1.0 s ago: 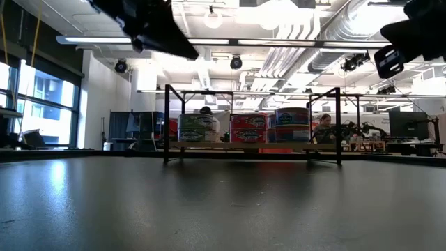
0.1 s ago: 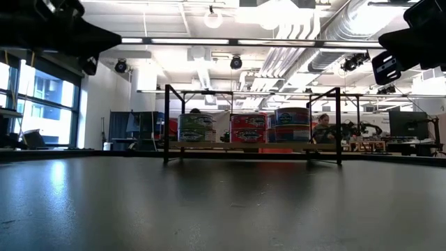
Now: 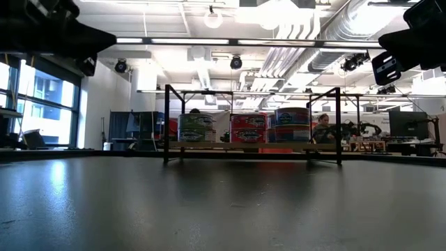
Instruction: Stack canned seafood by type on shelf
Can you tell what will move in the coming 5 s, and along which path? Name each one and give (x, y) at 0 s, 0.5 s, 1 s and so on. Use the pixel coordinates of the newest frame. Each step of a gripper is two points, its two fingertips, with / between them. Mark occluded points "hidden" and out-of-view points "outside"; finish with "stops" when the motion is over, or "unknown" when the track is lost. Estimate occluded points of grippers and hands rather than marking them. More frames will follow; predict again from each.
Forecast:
left gripper: (116, 38)/(115, 42) (95, 42)/(94, 47) (97, 44)/(96, 49) (97, 44)/(97, 49) (98, 46)/(98, 50) (101, 54)/(101, 59) (105, 62)/(105, 67) (106, 66)/(106, 71) (105, 59)/(105, 64) (104, 50)/(104, 55) (104, 48)/(104, 53)
right gripper: (380, 37)/(380, 43) (380, 40)/(380, 45) (369, 49)/(369, 54) (366, 52)/(366, 56) (364, 54)/(364, 59) (364, 54)/(364, 59) (364, 54)/(364, 59) (364, 54)/(364, 59) (365, 50)/(365, 55) (355, 56)/(355, 60) (346, 61)/(347, 65)

